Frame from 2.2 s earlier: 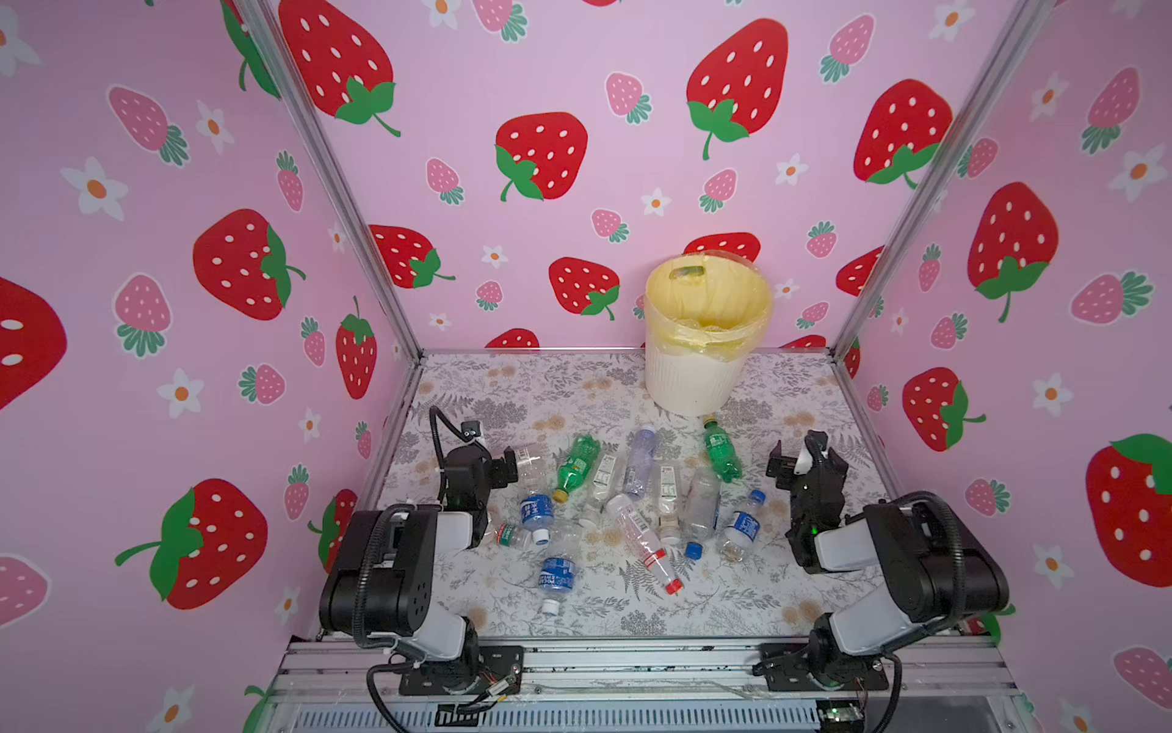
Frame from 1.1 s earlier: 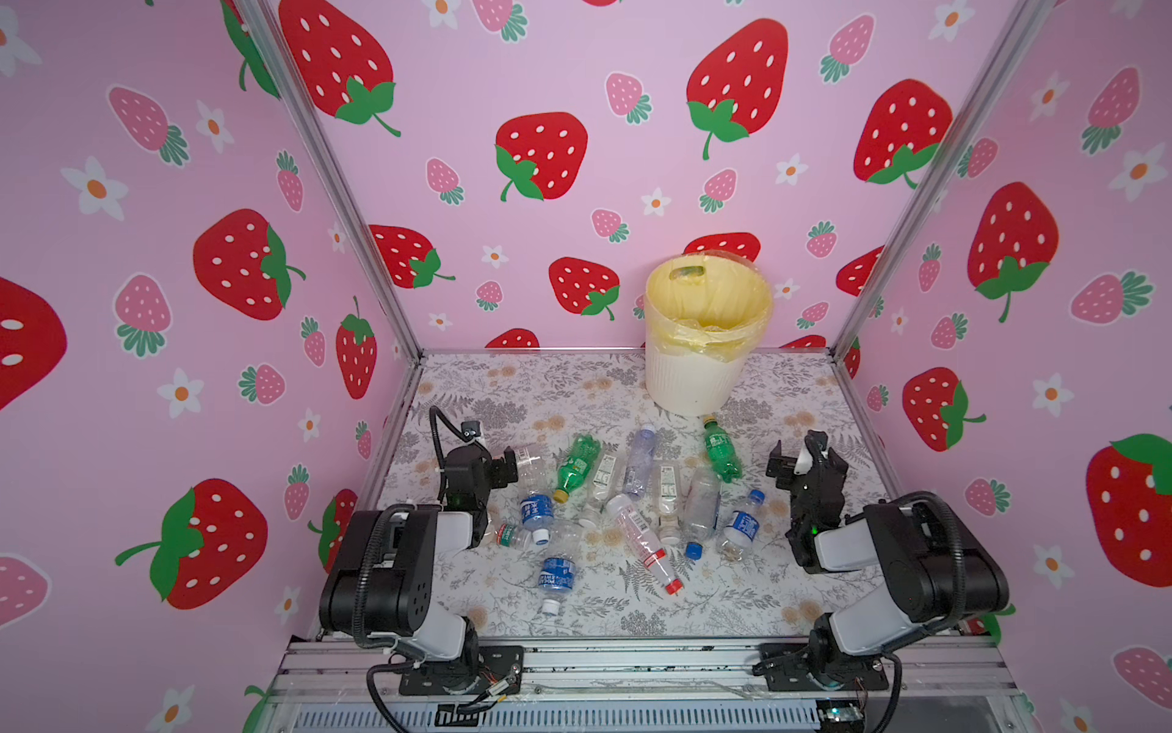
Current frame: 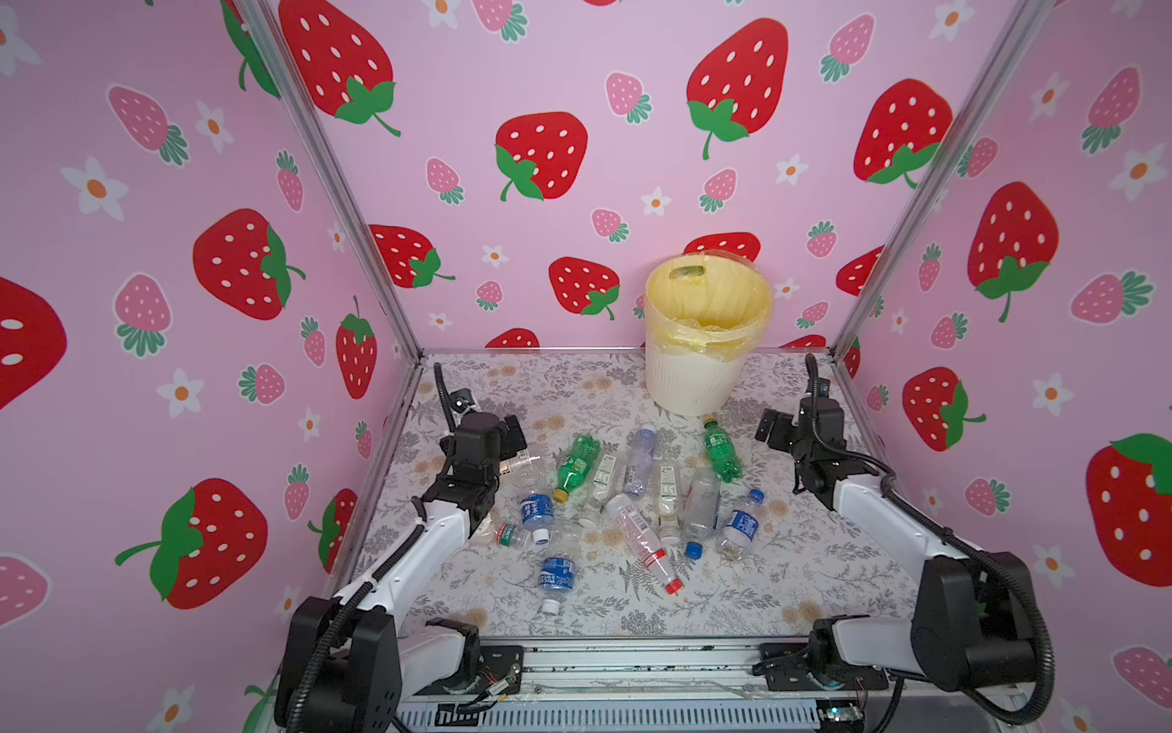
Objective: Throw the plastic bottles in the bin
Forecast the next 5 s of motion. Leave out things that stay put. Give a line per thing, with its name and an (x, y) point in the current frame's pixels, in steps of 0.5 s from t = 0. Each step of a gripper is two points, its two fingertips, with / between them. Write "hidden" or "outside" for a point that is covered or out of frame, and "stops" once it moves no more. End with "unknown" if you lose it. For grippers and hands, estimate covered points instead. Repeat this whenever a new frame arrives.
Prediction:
blue-capped bottle with blue label: (740, 526) (740, 526) (740, 526) (739, 525) (742, 524) (748, 510) (765, 466) (783, 416) (780, 378) (763, 355) (762, 354)
robot's left gripper: (461, 431)/(505, 416) (524, 445)/(569, 442) (545, 451)/(589, 453) (550, 448)/(594, 452) (553, 454)/(596, 458) (558, 448)/(601, 452) (559, 443)/(602, 445) stops
robot's right gripper: (766, 410)/(809, 424) (739, 466)/(779, 483) (722, 496)/(760, 514) (719, 501)/(755, 517) (728, 514)/(755, 527) (730, 508)/(752, 518) (756, 456)/(779, 464) (762, 411)/(786, 416) (761, 367)/(788, 370) (747, 347)/(773, 349) (737, 321)/(765, 324)

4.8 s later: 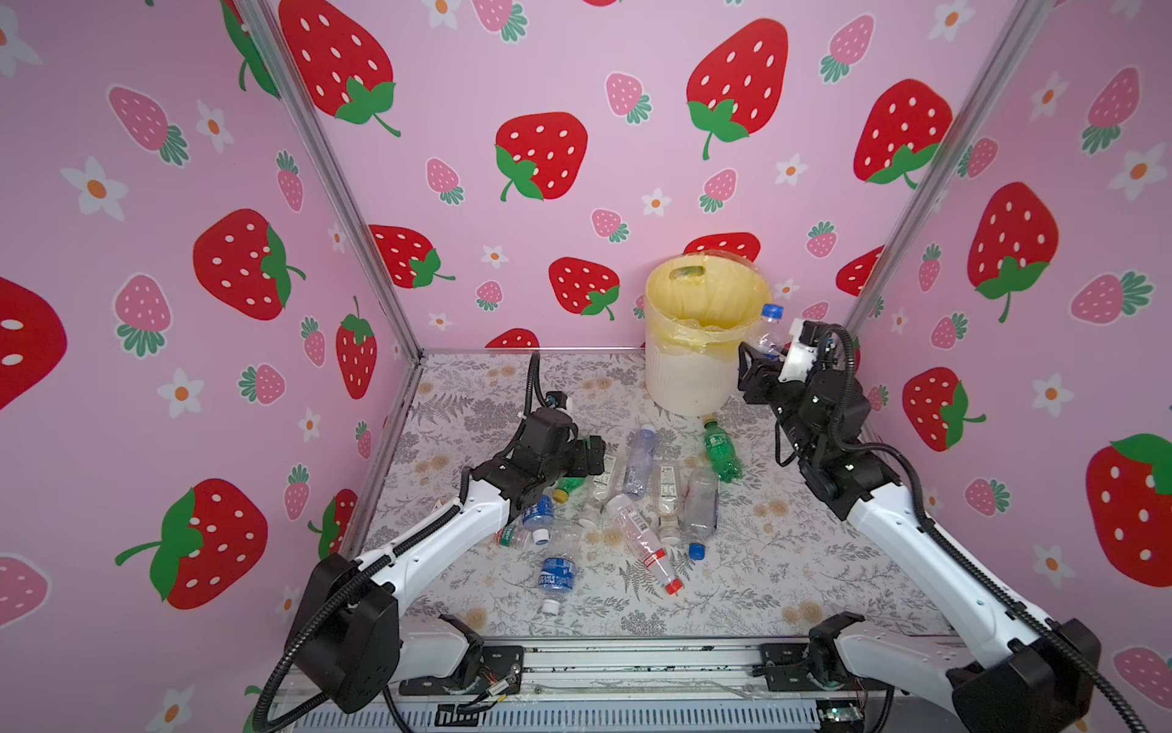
robot's left gripper: (559, 442)/(602, 441) (559, 442)/(602, 441) (557, 442)/(599, 441) (554, 441)/(597, 439) (551, 445)/(594, 441) (544, 497)/(586, 492) (545, 531)/(589, 529) (544, 556)/(590, 556) (539, 568)/(579, 568) (549, 566)/(578, 566) (555, 564)/(578, 565)
robot's right gripper: (745, 345)/(771, 347) (738, 206)/(779, 216) (723, 285)/(764, 295) (738, 334)/(779, 341) (743, 388)/(783, 395) (742, 421)/(781, 430) (740, 428)/(779, 437) (735, 436)/(773, 444) stops

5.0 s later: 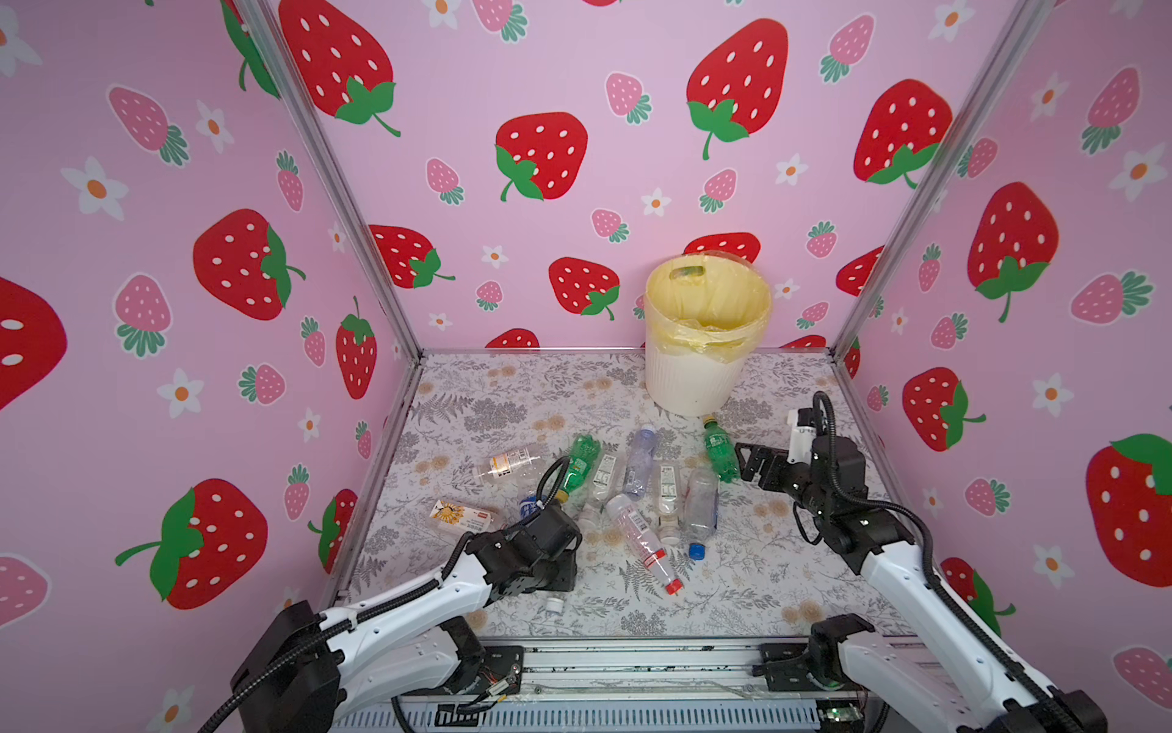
white-capped bottle with blue label: (560, 566) (551, 566) (560, 542) (582, 483) (601, 411) (622, 355) (631, 350) (663, 290) (729, 293) hidden hidden
robot's left gripper: (555, 564)/(578, 565) (548, 564)/(572, 565) (557, 538)/(583, 540) (579, 480)/(606, 482) (590, 409)/(616, 410) (611, 356)/(637, 358) (623, 357)/(646, 360) (643, 300)/(670, 302) (655, 295)/(694, 293) (611, 251)/(660, 251) (588, 334)/(634, 332)

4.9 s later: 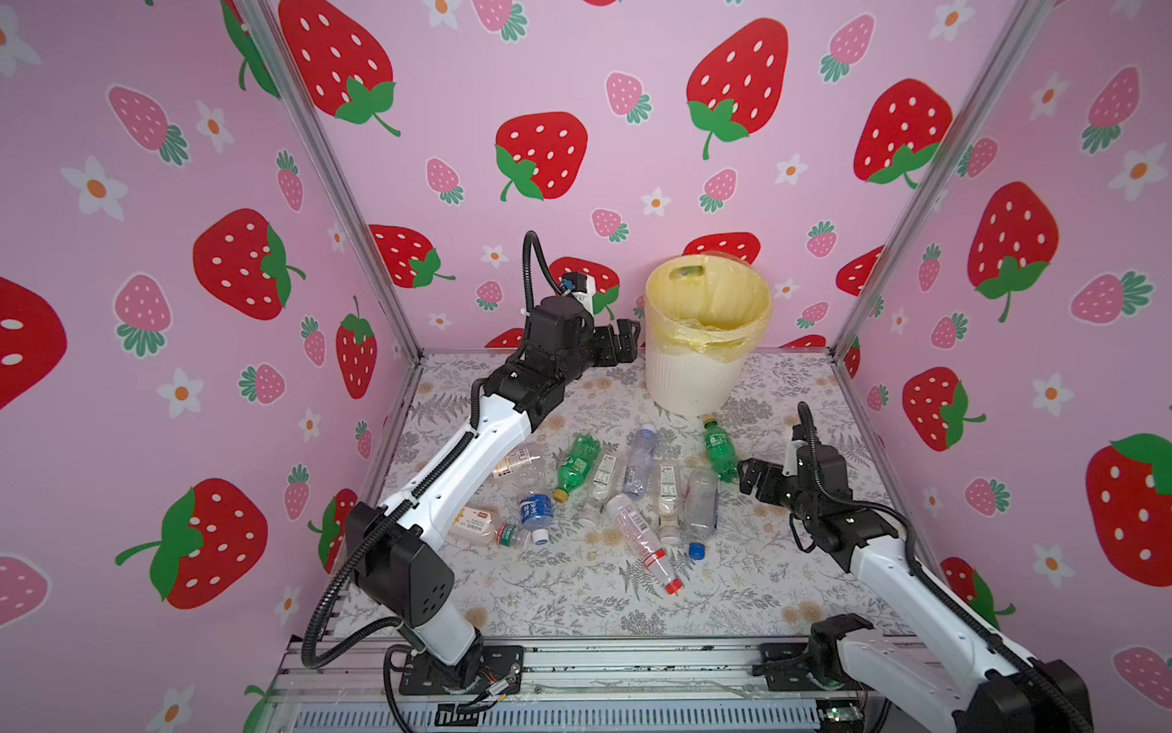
green bottle with yellow cap: (721, 451) (721, 451) (721, 451) (721, 451) (721, 451) (721, 451) (724, 449) (733, 443) (749, 430) (767, 416) (780, 403)
robot's left gripper: (593, 326)/(638, 325) (570, 360)/(616, 359) (551, 398)/(597, 397) (531, 431)/(575, 426) (514, 426)/(560, 419) stops
robot's right gripper: (740, 461)/(779, 474) (736, 459)/(775, 469) (729, 451)/(769, 458) (719, 450)/(758, 454) (710, 448)/(745, 452) (707, 450)/(734, 453) (709, 449)/(731, 452) (718, 442)/(741, 445) (737, 435)/(761, 439) (753, 426)/(777, 430) (763, 417)/(789, 419)

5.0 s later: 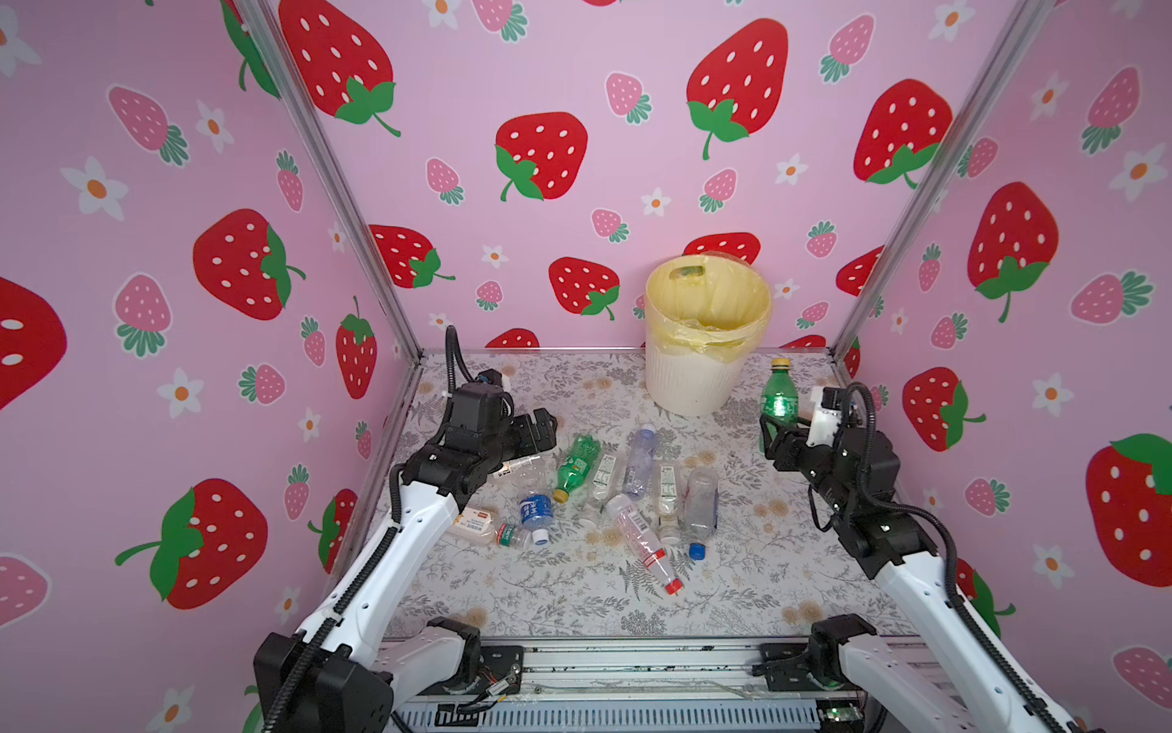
green bottle with yellow cap: (780, 403) (793, 364) (778, 309) (721, 293) hidden hidden hidden hidden hidden hidden hidden
robot's left gripper: (511, 430)/(554, 419) (511, 430)/(554, 419) (511, 430)/(554, 419) (509, 430)/(552, 418) (507, 428)/(550, 417) (508, 433)/(551, 421) (491, 453)/(535, 435) (467, 475)/(507, 445) (453, 506)/(485, 467) (461, 529)/(485, 490) (467, 536)/(485, 505)
robot's right gripper: (763, 417)/(789, 419) (779, 376)/(807, 374) (768, 353)/(795, 354) (722, 251)/(762, 260) (747, 309)/(789, 316) (736, 377)/(776, 383) (732, 405)/(771, 411) (731, 420)/(769, 427) (733, 426)/(771, 434) stops

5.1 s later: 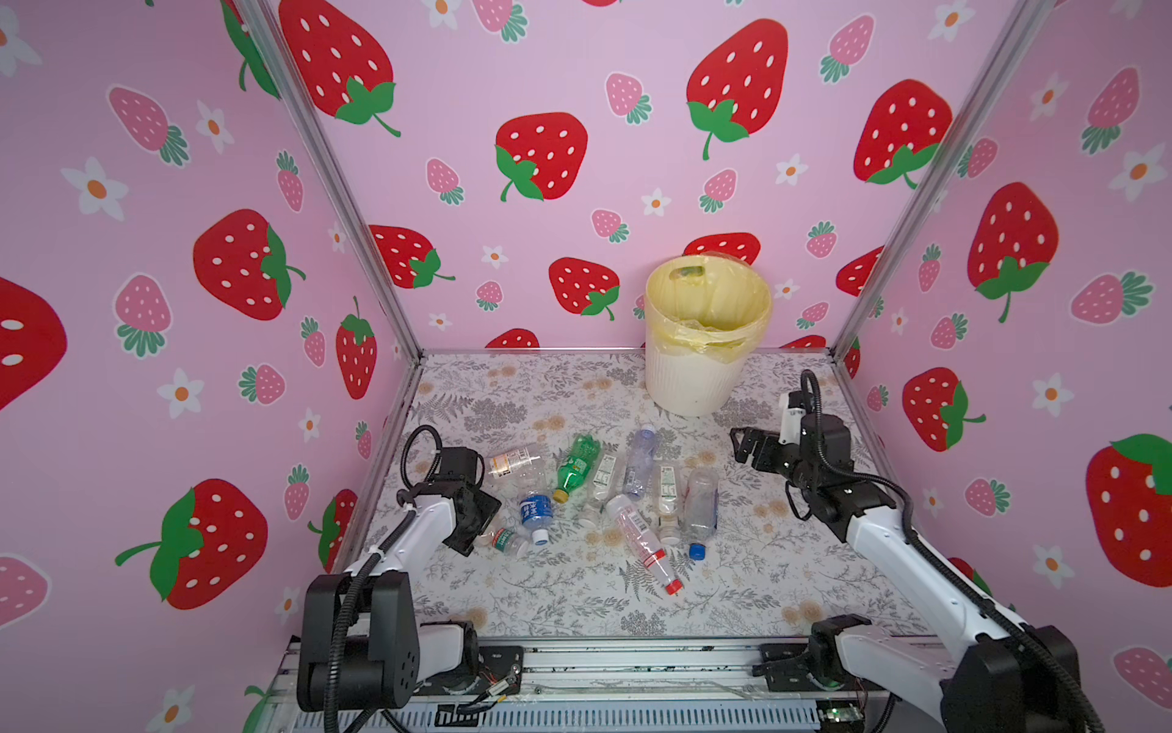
clear bottle with orange label: (472, 522) (467, 516) (464, 505) (458, 487) (470, 456) (506, 414) (575, 366) (632, 326) (635, 321) (638, 315) (676, 266)
robot's left gripper: (468, 536)/(485, 508) (462, 528)/(476, 504) (458, 514)/(475, 492) (452, 496)/(470, 476) (453, 467)/(473, 450) (506, 417)/(526, 407) (570, 368)/(589, 361) (630, 326)/(647, 322) (625, 353)/(646, 351) (615, 341)/(639, 339) (674, 250)/(713, 252)
robot's right gripper: (733, 429)/(770, 438) (735, 429)/(772, 438) (735, 432)/(772, 442) (733, 436)/(771, 446) (727, 453)/(763, 463) (725, 457)/(762, 467) (729, 461)/(766, 470) stops

